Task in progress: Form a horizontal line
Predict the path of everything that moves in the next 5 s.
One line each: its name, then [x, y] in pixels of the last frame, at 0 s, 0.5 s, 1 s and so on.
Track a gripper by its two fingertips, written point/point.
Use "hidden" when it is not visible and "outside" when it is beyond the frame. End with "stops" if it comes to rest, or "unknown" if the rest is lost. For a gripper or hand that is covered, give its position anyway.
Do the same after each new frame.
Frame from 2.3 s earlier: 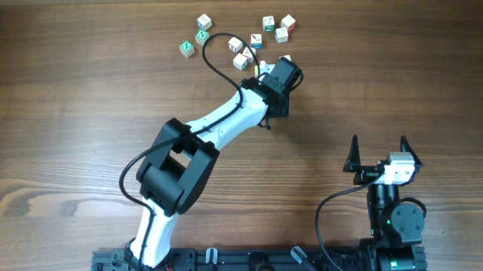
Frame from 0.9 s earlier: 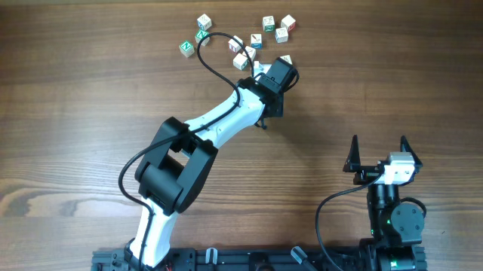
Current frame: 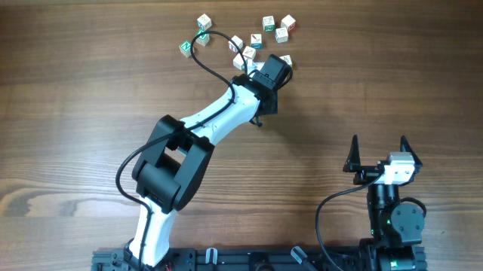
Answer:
robot's left gripper: [257, 103]/[257, 103] [257, 101]/[257, 101] [255, 100]/[255, 100] [256, 104]/[257, 104] [260, 91]/[267, 91] [186, 77]/[222, 70] [146, 94]/[184, 82] [132, 86]/[173, 70] [111, 88]/[150, 68] [109, 93]/[148, 72] [109, 95]/[149, 74]
robot's right gripper: [357, 136]/[401, 137] [357, 136]/[401, 137] [357, 136]/[401, 137] [357, 136]/[401, 137] [357, 136]/[401, 137] [357, 136]/[401, 137] [357, 135]/[402, 136] [379, 128]/[384, 139] [357, 121]/[373, 136] [332, 94]/[362, 111] [311, 91]/[342, 101]

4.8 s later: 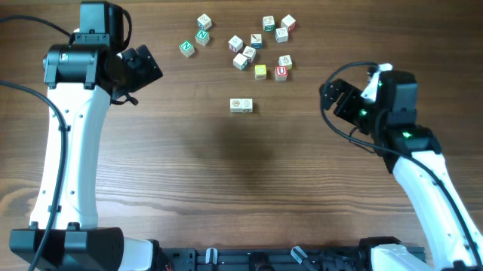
white picture block with yellow side: [285, 62] [285, 62] [285, 62] hidden hidden hidden hidden hidden hidden [301, 73] [292, 82]
robot's right gripper: [321, 88]/[350, 102] [301, 79]/[335, 86] [292, 60]/[326, 65] [276, 54]/[306, 56] [276, 54]/[300, 56] [280, 59]/[296, 60] [282, 55]/[294, 56] [284, 56]/[291, 57] [285, 44]/[293, 45] [301, 53]/[311, 54] [286, 85]/[295, 85]

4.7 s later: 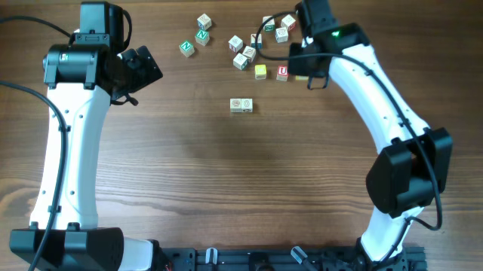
white picture block with yellow side: [301, 73] [286, 88] [272, 98] [265, 100] hidden hidden hidden [272, 104] stops
robot's right gripper: [298, 66]/[307, 67] [283, 92]/[292, 93] [265, 91]/[273, 91] [266, 90]/[274, 90] [268, 94]/[276, 95] [261, 105]/[287, 105] [260, 91]/[290, 91] [278, 77]/[281, 77] [277, 87]/[278, 87] [276, 92]/[276, 92] [273, 96]/[274, 96]

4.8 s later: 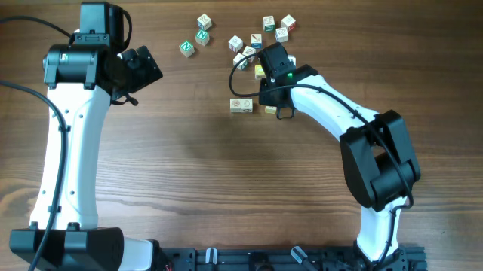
white picture block with yellow side: [271, 107] [271, 107] [271, 107] [271, 107] [270, 106] [268, 106] [266, 106] [265, 105] [261, 106] stops
robot's right gripper: [274, 95]/[274, 95] [278, 90]/[278, 91] [298, 99]/[298, 99] [290, 107]/[290, 107] [282, 111]/[282, 111] [277, 107]/[277, 107] [276, 101]/[277, 102] [274, 101]/[274, 101] [268, 102]/[269, 102] stops

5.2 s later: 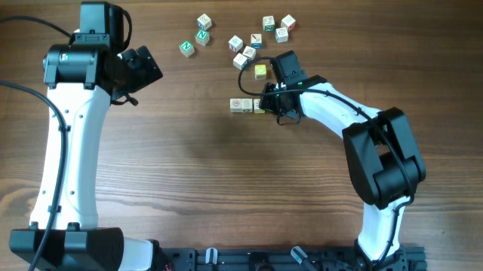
robot's right gripper: [268, 105]/[268, 105] [268, 105]/[268, 105] [265, 105]/[265, 105] [274, 111]/[275, 111] [272, 121]/[272, 121] [263, 118]/[263, 118] [263, 115]/[263, 115] [263, 117]/[263, 117] [257, 117]/[257, 117] stops

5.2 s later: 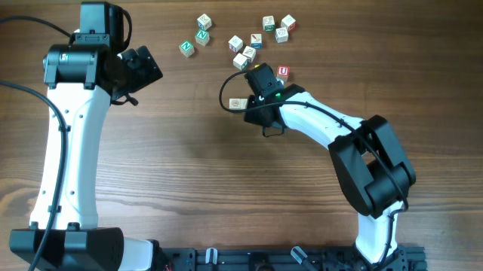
robot's right gripper: [257, 115]/[257, 115] [263, 123]/[263, 123] [280, 112]/[280, 112] [271, 91]/[272, 91] [267, 89]/[267, 89] [267, 94]/[267, 94] [266, 99]/[266, 100] [266, 102]/[266, 102] [266, 104]/[266, 104] [285, 112]/[286, 112] [305, 87]/[305, 87]

